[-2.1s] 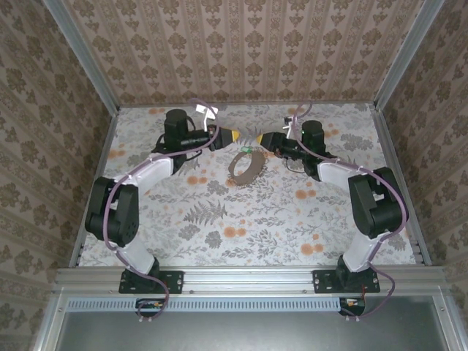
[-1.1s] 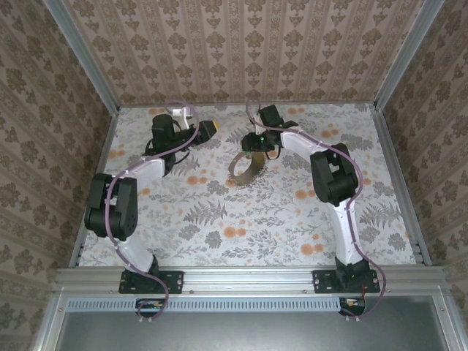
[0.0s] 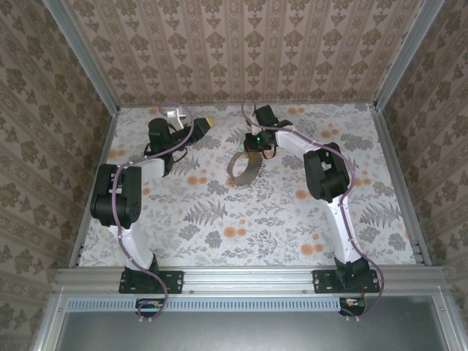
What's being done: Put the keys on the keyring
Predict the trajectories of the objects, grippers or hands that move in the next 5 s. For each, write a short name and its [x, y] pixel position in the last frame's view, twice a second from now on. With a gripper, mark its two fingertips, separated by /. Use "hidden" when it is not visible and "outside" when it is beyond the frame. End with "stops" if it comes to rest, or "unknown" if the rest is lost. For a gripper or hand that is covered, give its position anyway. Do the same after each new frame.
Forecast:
metal plate with keyrings: [245, 168] [245, 150] [245, 136] [249, 138] [251, 142] [255, 143] [250, 132] [246, 127] stops
key with green tag: hidden [249, 130] [252, 114] [254, 112] [255, 116] [257, 117] [254, 123] [252, 127] [255, 128] [254, 128] [251, 128]
robot's left gripper: [208, 126]/[212, 122] [210, 127]/[215, 123] [223, 123]/[230, 124] [237, 127]/[245, 133] [247, 129]/[252, 133] [255, 134]/[257, 136] [252, 131]/[252, 131] [248, 122]/[248, 123] [252, 124]/[252, 124] stops
robot's right gripper: [246, 148]/[246, 148] [247, 137]/[248, 137] [255, 112]/[255, 112] [258, 116]/[258, 116] [259, 119]/[260, 119] [261, 119]/[261, 119] [266, 125]/[272, 124] [276, 125]/[283, 124] [263, 122]/[266, 122] [257, 119]/[258, 119] [262, 126]/[262, 126]

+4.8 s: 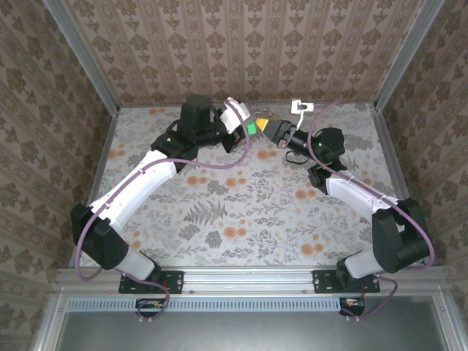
metal plate with keyrings: [249, 129] [247, 126] [246, 124] [244, 124] [247, 125] [253, 126] [253, 127] [250, 118] stops
key with green tag: [252, 128] [249, 127] [248, 127] [246, 127] [248, 127] hidden hidden [257, 124] [258, 124] [263, 121] [269, 117]
robot's left gripper: [252, 126]/[252, 126] [248, 122]/[249, 122] [247, 121]/[247, 121] [245, 121]/[245, 121] [245, 121]/[245, 121] [251, 118]/[251, 118] [251, 124]/[252, 124] [251, 114]/[251, 114] [251, 114]/[252, 115] [253, 116]/[253, 117] [254, 117]/[254, 118]
robot's right gripper: [257, 120]/[257, 120] [263, 136]/[263, 135] [260, 129]/[264, 127] [249, 123]/[251, 123] [264, 135]/[270, 135] [263, 123]/[267, 123] [255, 125]/[259, 126] [266, 140]/[271, 141] [254, 134]/[261, 132] [249, 132]/[259, 127] [261, 123]/[263, 122]

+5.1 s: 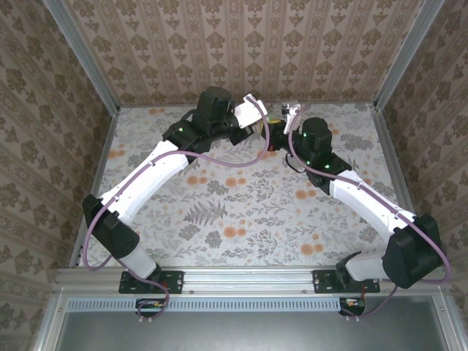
key with green tag: [270, 116] hidden hidden hidden hidden [258, 125] stops
robot's right gripper: [262, 122]/[263, 122] [261, 139]/[268, 134] [272, 131]/[280, 129] [271, 112]/[273, 113] [268, 112]/[268, 113] [261, 120]/[262, 120] [265, 115]/[266, 115] [265, 116]/[267, 115] [265, 121]/[266, 121] [263, 115]/[265, 115] [264, 114]/[266, 114]

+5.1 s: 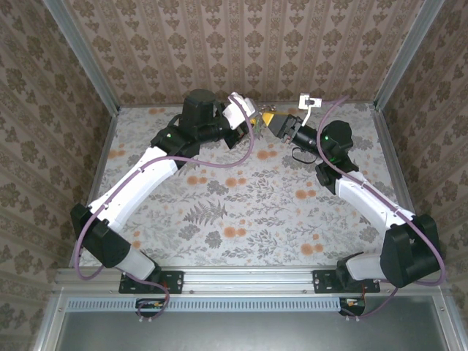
metal plate with keyrings: [253, 124] [253, 124] [253, 124] [254, 125] [261, 126] [260, 131] [254, 135] [252, 134] [253, 132] [258, 128] [263, 123]
key with green tag: [258, 125] [258, 125] [257, 125] [257, 125] [258, 126] [256, 131] stops
robot's left gripper: [254, 120]/[254, 121] [254, 121]/[254, 121] [254, 120]/[254, 121] [254, 121]/[254, 121] [247, 118]/[253, 126] [225, 110]/[236, 121] [231, 110]/[237, 114] [245, 121]/[249, 122] [247, 123]/[250, 123] stops
robot's right gripper: [264, 114]/[266, 114] [262, 114]/[264, 114] [259, 115]/[260, 115] [259, 115]/[259, 115] [263, 114]/[263, 114] [263, 119]/[263, 119] [258, 122]/[258, 122] stops

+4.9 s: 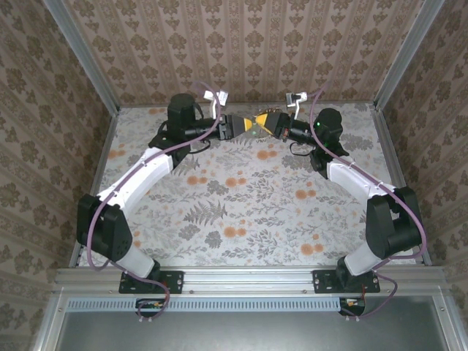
metal plate with keyrings: [263, 124] [264, 123] [265, 123] [265, 123] [266, 123] [267, 123] [266, 126] [263, 132] [262, 133] [263, 136] [264, 137]
robot's left gripper: [248, 124]/[251, 124] [250, 118]/[253, 119] [251, 120]/[254, 120] [252, 119]/[254, 120] [253, 120]/[254, 120] [257, 119]/[257, 119] [259, 117]/[259, 117] stops
robot's right gripper: [256, 119]/[256, 119] [256, 119]/[256, 119] [256, 120]/[256, 120] [256, 120]/[256, 120] [257, 122]/[257, 122] [259, 121]/[259, 122] [258, 122]/[259, 124] [257, 127]/[257, 128] [253, 127]/[254, 128] [275, 125]/[276, 126] [268, 128]/[270, 130]

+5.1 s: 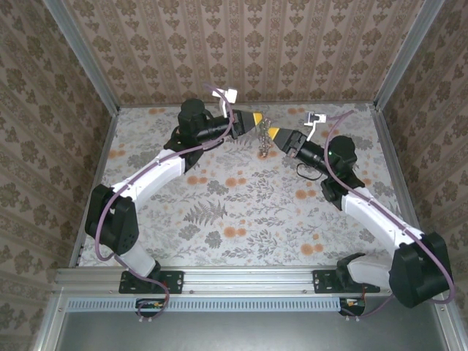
metal plate with keyrings: [265, 137] [258, 136] [252, 135] [253, 156] [254, 166] [254, 166] [254, 166] [254, 166] [254, 166] [252, 169] [249, 173]
key with green tag: [261, 129] [256, 132] [251, 135] [262, 150] [268, 157] [268, 157] [268, 157] hidden hidden hidden [268, 159]
robot's left gripper: [261, 116]/[261, 116] [257, 119]/[257, 119] [255, 124]/[255, 124] [257, 121]/[257, 121] [243, 121]/[244, 121] [239, 134]/[251, 131] [258, 142]/[268, 147] [263, 148]/[271, 156] [264, 148]/[271, 155] [268, 149]/[268, 149] [265, 152]/[265, 152]
robot's right gripper: [270, 129]/[272, 131] [258, 141]/[260, 141] [264, 127]/[266, 128] [258, 119]/[260, 121] [264, 134]/[270, 138] [275, 152]/[284, 158] [300, 151]/[307, 160] [300, 152]/[306, 161] [300, 152]/[306, 161] [300, 152]/[305, 160] [301, 145]/[306, 153]

